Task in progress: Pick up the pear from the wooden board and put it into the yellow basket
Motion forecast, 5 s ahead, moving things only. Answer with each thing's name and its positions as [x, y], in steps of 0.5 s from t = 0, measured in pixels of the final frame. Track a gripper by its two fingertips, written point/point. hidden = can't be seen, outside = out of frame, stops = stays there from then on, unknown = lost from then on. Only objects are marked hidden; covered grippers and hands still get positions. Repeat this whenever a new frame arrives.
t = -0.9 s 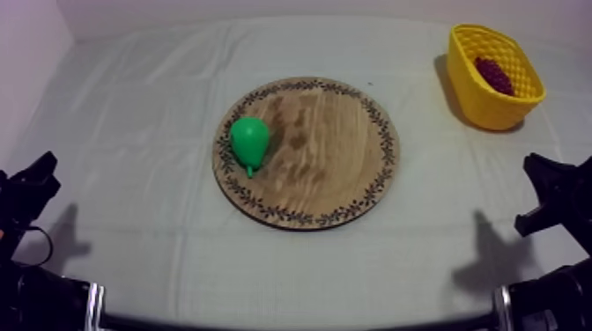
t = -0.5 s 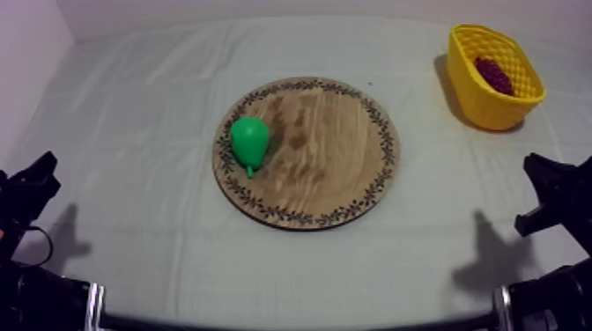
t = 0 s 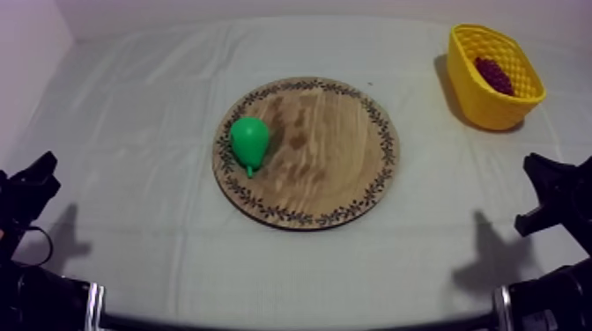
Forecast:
robot's right gripper: [531, 163]/[532, 162] [531, 163]/[532, 162] [531, 159]/[532, 159] [551, 91]/[552, 90] outside outside [279, 21]/[279, 21] [246, 56]/[247, 56] [249, 69]/[253, 67] [220, 89]/[285, 63] [233, 125]/[293, 99]

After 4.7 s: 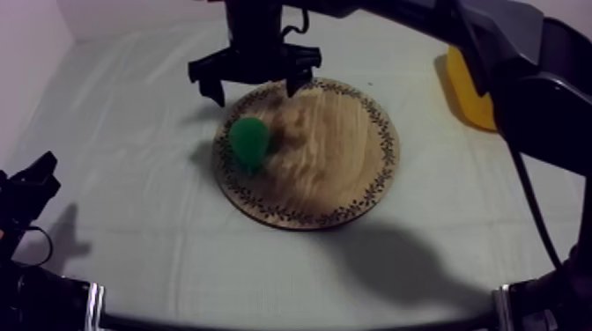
green pear: [250, 143] [250, 144] [250, 144] [251, 144] [338, 57] [451, 5] [502, 24] [497, 60] [491, 83] [486, 93] [486, 93]
robot's right gripper: [228, 101]/[291, 75] [231, 138]/[289, 112] [228, 146]/[280, 122] [235, 135]/[273, 117] [307, 47]/[347, 33] outside [493, 18]/[525, 16] [473, 57]/[505, 54] [474, 37]/[514, 35] [516, 26]/[556, 25] [542, 90]/[580, 82]

